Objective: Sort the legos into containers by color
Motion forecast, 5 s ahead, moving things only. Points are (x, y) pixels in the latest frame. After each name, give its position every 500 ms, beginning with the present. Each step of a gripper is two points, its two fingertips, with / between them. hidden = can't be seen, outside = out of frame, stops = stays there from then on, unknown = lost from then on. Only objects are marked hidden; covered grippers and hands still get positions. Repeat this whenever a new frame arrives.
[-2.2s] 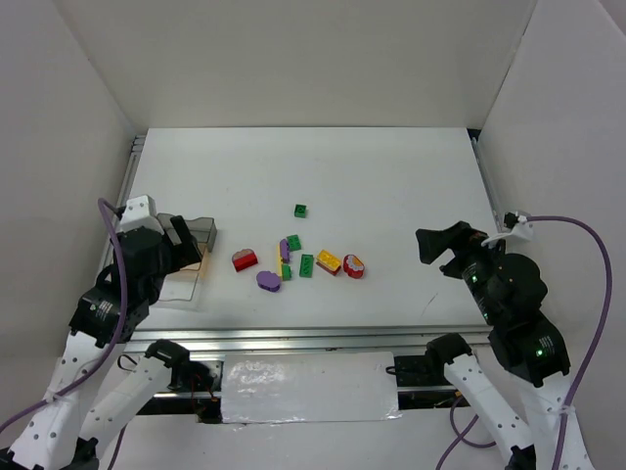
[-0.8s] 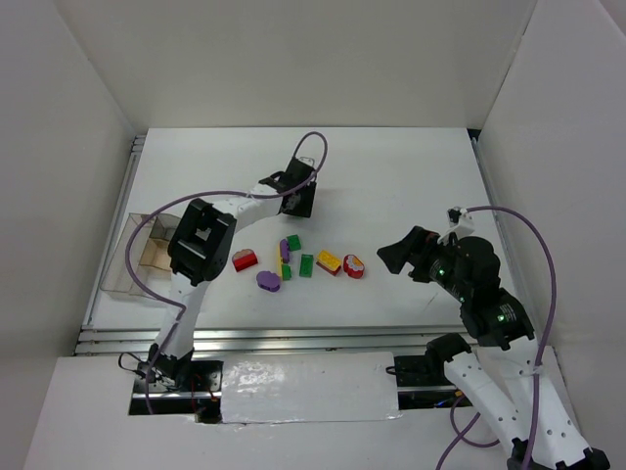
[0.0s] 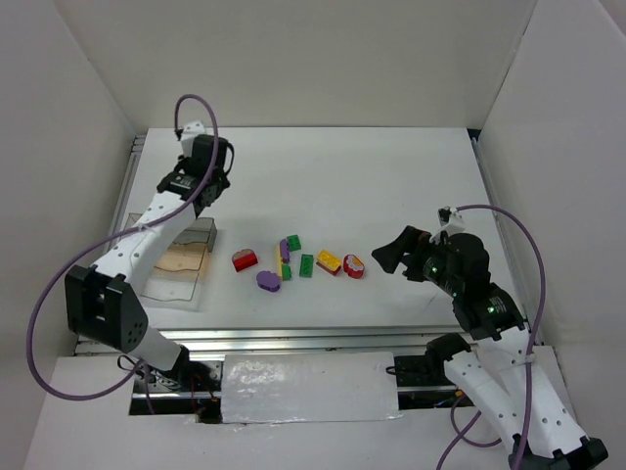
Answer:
robot's left gripper: (206, 183)/(219, 179) (196, 222)/(207, 217) (182, 235)/(209, 222) (265, 213)/(296, 211) (292, 231)/(318, 240) (280, 235)/(305, 246) (281, 237)/(304, 247) (290, 237)/(300, 242) (239, 201)/(251, 199) (185, 223)/(195, 216) (175, 231)/(197, 214)

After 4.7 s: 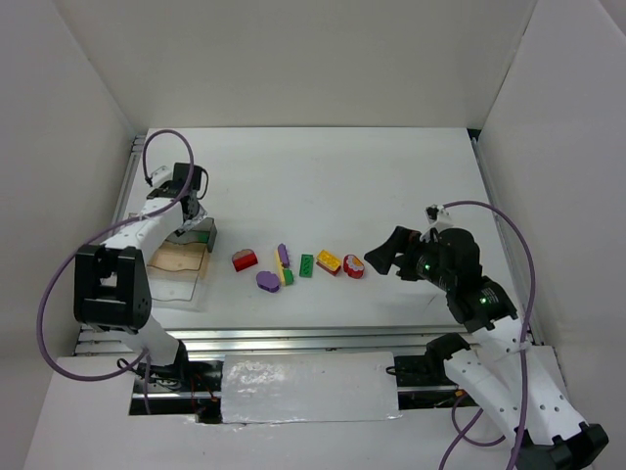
long green brick: (306, 265) (306, 265) (306, 265) (306, 265) (306, 265) (308, 265) hidden hidden hidden (169, 234) (169, 234)
robot's left gripper: (181, 229)/(195, 220) (194, 219)/(220, 205) (298, 243)/(319, 244) (301, 257)/(318, 258) (300, 262)/(317, 264) (304, 260)/(308, 261) (202, 208)/(205, 205) (170, 230)/(177, 221) (180, 225)/(203, 207) (238, 250)/(268, 245) (249, 282)/(278, 285)
robot's right gripper: (366, 255)/(392, 260) (366, 255)/(392, 260) (380, 248)/(408, 254) (378, 251)/(406, 257) (374, 253)/(403, 257) (374, 252)/(402, 257) (372, 256)/(399, 260) (368, 255)/(396, 259) (365, 256)/(393, 260) (364, 257)/(391, 262) (363, 260)/(389, 264)

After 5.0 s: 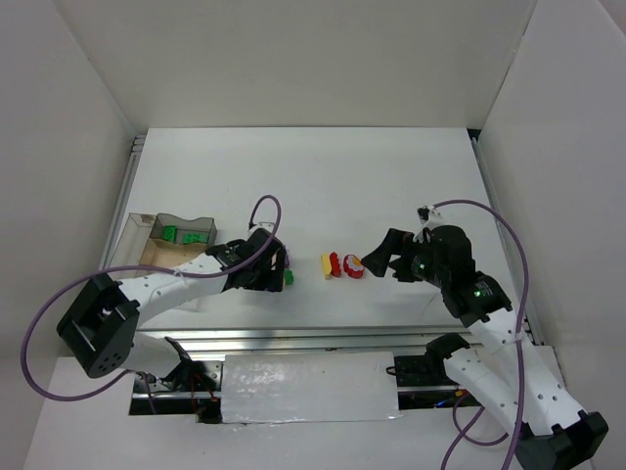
oblong purple brick: (284, 256) hidden hidden (284, 250) (284, 250) (284, 250) hidden hidden (276, 244) (271, 242) (271, 239)
robot's left gripper: (249, 282)/(278, 285) (255, 281)/(282, 286) (251, 279)/(275, 282) (179, 258)/(201, 243) (164, 267)/(190, 245) (171, 258)/(198, 236) (170, 249)/(201, 234) (169, 250)/(201, 235) (223, 249)/(246, 238) (259, 250)/(274, 244) (267, 250)/(274, 247)
robot's right gripper: (363, 260)/(389, 264) (361, 262)/(388, 265) (360, 262)/(387, 265) (359, 263)/(386, 265) (357, 264)/(383, 266) (312, 273)/(342, 268) (272, 270)/(298, 263) (280, 273)/(292, 270) (276, 274)/(289, 269) (270, 275)/(284, 270) (261, 276)/(286, 267)

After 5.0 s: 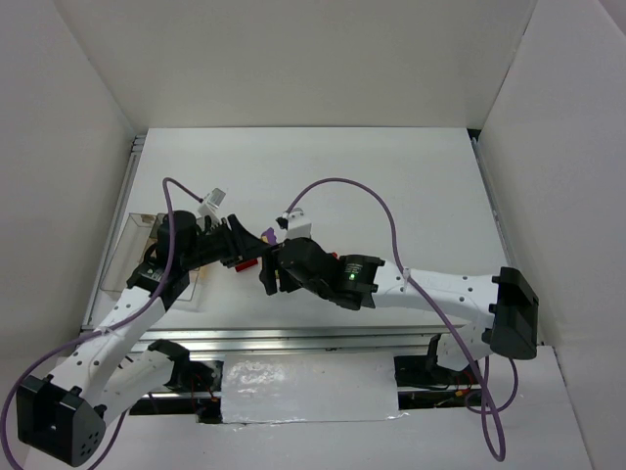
long flat yellow plate: (271, 258) (270, 268) (270, 276) (268, 276) (258, 266) (163, 228) (151, 224) (158, 226) (222, 242) (248, 260) (246, 255)
oblong purple brick: (271, 239) (275, 249) (278, 258) (281, 257) (290, 245) (215, 237) (186, 246) (188, 259) (190, 261) hidden (191, 261)
small green square brick: hidden hidden (280, 290) (277, 290) (269, 279) (180, 231) (169, 227) (173, 230) (236, 251) (260, 272) (269, 266)
robot's left gripper: (267, 250)/(274, 247) (269, 250)/(274, 252) (275, 264)/(276, 269) (275, 266)/(276, 273) (261, 254)/(267, 259) (145, 213)/(158, 206) (137, 213)/(152, 206) (144, 215)/(159, 209) (223, 223)/(234, 228) (254, 245)/(257, 255) (251, 240)/(255, 251)
robot's right gripper: (261, 276)/(286, 267) (289, 281)/(309, 264) (276, 265)/(285, 252) (274, 262)/(277, 255) (291, 244)/(295, 237) (213, 232)/(221, 229) (177, 245)/(186, 242) (177, 253)/(201, 243) (251, 266)/(254, 246) (266, 279)/(259, 254) (267, 270)/(264, 262)

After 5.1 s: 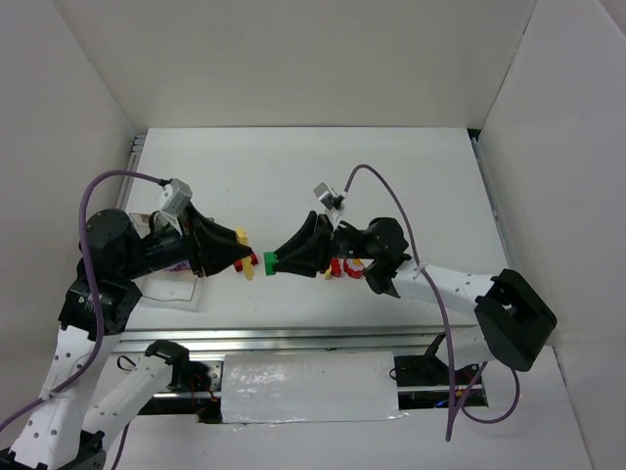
long flat yellow plate: (245, 254) (204, 238) (164, 235) (164, 251) (172, 275) (173, 287) (169, 290) stops
small green square brick: (271, 263) (229, 231) (194, 222) (204, 234) (207, 233) (207, 233) (207, 233) (207, 233) (207, 233) hidden hidden
robot's left gripper: (247, 237)/(253, 247) (187, 209)/(200, 208) (146, 229)/(160, 221) (151, 239)/(164, 230) (160, 281)/(168, 269) (158, 282)/(164, 270) (152, 295)/(168, 264) (166, 250)/(194, 229) (185, 248)/(216, 238) (189, 249)/(219, 240) (191, 247)/(221, 239)
robot's right gripper: (272, 265)/(270, 256) (211, 209)/(217, 207) (194, 220)/(203, 219) (192, 224)/(216, 219) (260, 216)/(284, 208) (295, 231)/(320, 220) (292, 235)/(320, 226) (309, 253)/(341, 248) (308, 257)/(337, 251) (311, 261)/(341, 255) (313, 256)/(343, 250)

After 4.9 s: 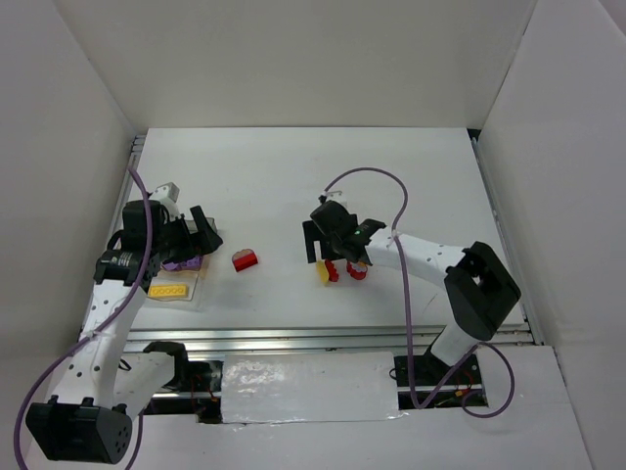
curved yellow brick: (322, 272) (322, 272) (323, 273) (293, 275) (279, 271) (277, 267) (279, 272) (274, 285) (272, 292) (276, 286) (214, 257)
curved red brick: (332, 270) (332, 270) (332, 271) hidden hidden hidden (286, 262) (281, 275) (281, 284) (295, 274) (313, 244)
robot's left gripper: (191, 247)/(221, 239) (192, 247)/(222, 240) (194, 248)/(223, 240) (214, 248)/(239, 240) (270, 266)/(284, 261) (280, 268)/(286, 265) (276, 262)/(282, 264) (272, 270)/(272, 280) (273, 277)/(271, 288) (274, 272)/(274, 282) (238, 228)/(248, 226)
robot's right gripper: (313, 254)/(344, 249) (313, 265)/(339, 259) (317, 273)/(336, 268) (301, 283)/(314, 274) (279, 275)/(290, 261) (277, 275)/(288, 261) (282, 285)/(300, 257) (291, 283)/(294, 260) (277, 287)/(277, 279) (291, 280)/(291, 269) (310, 241)/(316, 233)

